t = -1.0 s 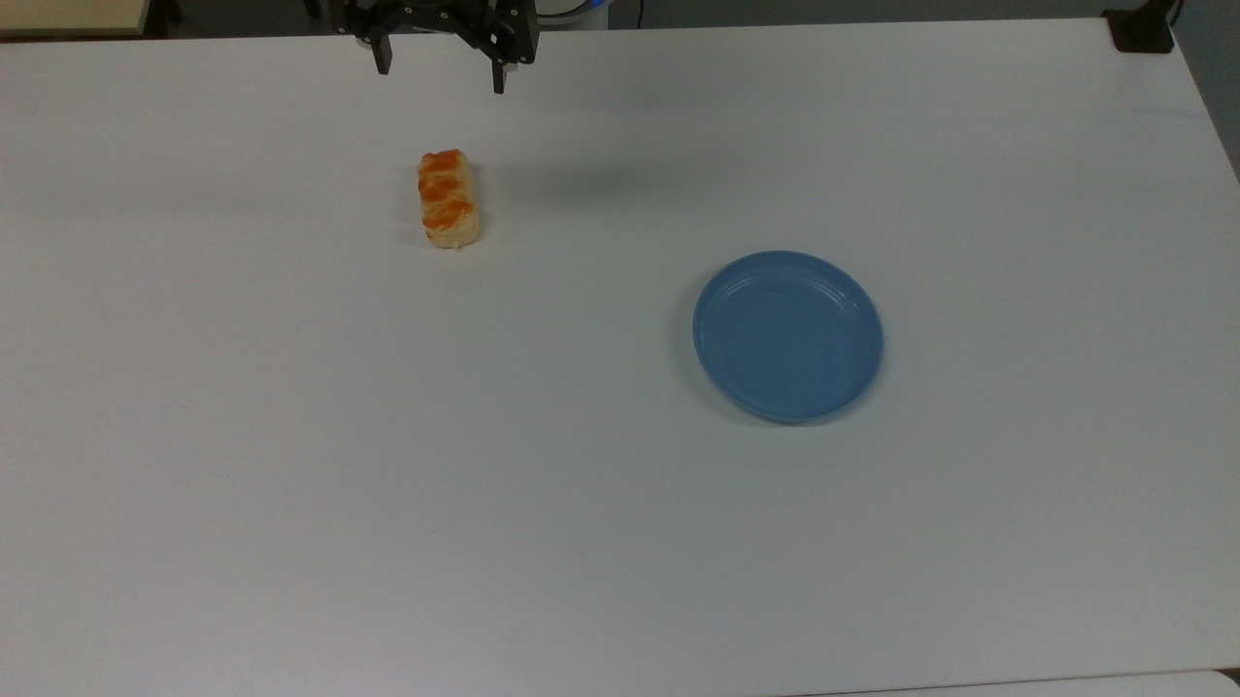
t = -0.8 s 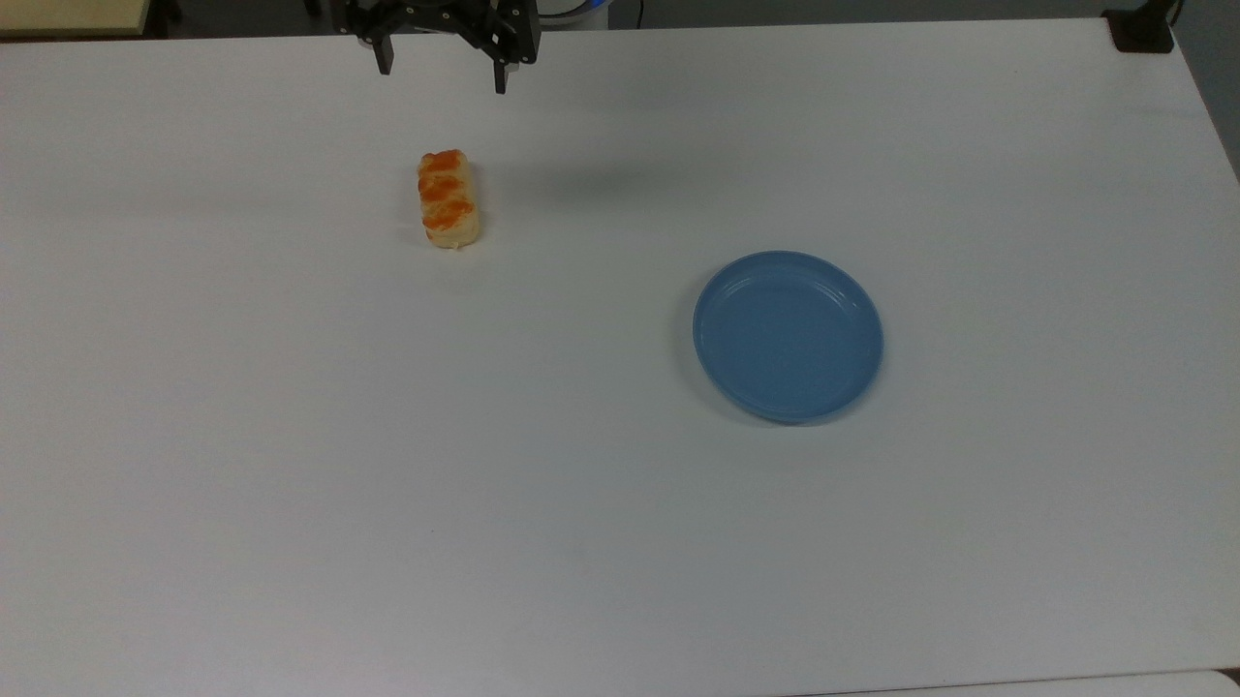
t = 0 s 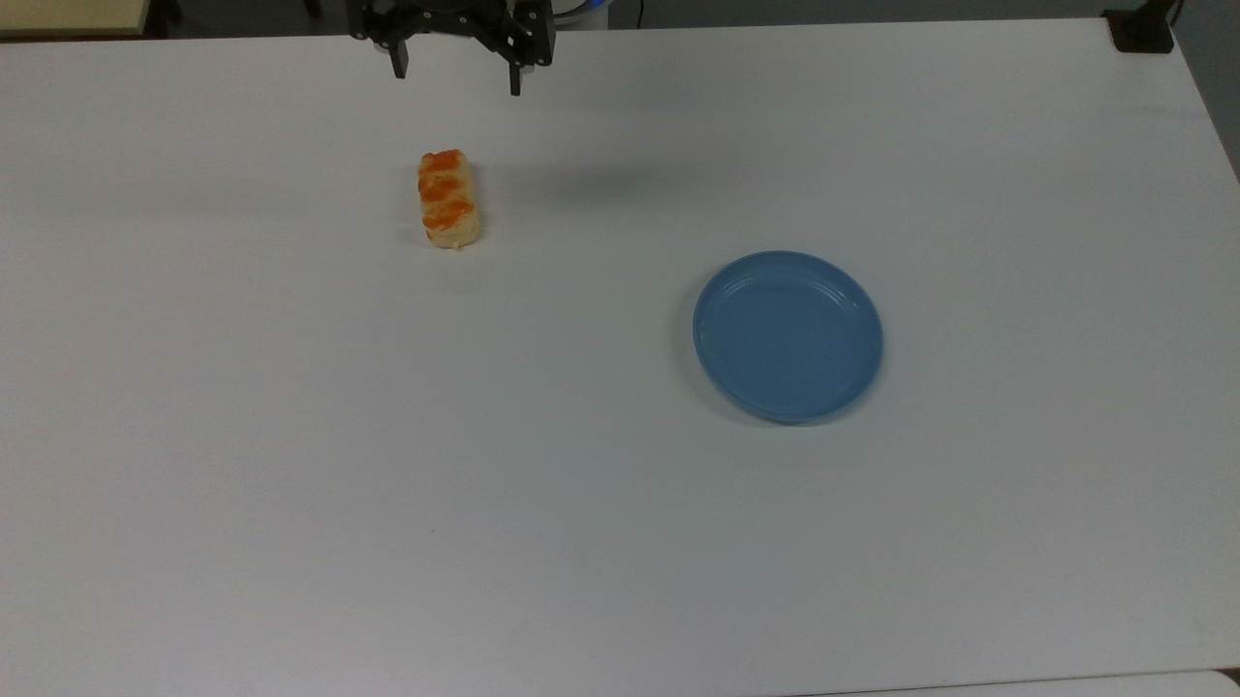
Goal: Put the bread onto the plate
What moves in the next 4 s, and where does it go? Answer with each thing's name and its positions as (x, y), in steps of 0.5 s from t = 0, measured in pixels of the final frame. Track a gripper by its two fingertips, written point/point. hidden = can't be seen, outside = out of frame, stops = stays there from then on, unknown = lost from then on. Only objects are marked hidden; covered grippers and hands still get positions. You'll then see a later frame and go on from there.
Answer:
golden bread roll: (449, 199) (449, 199) (449, 199) (452, 201) (457, 205) (580, 213) (737, 279) (758, 310) (759, 314)
gripper: (408, 69)/(511, 85) (435, 156)/(524, 167) (431, 184)/(512, 186) (414, 196)/(485, 194) (426, 199)/(475, 196) (552, 209)/(609, 207) (716, 274)/(771, 276) (733, 318)/(793, 325) (702, 273)/(792, 286)

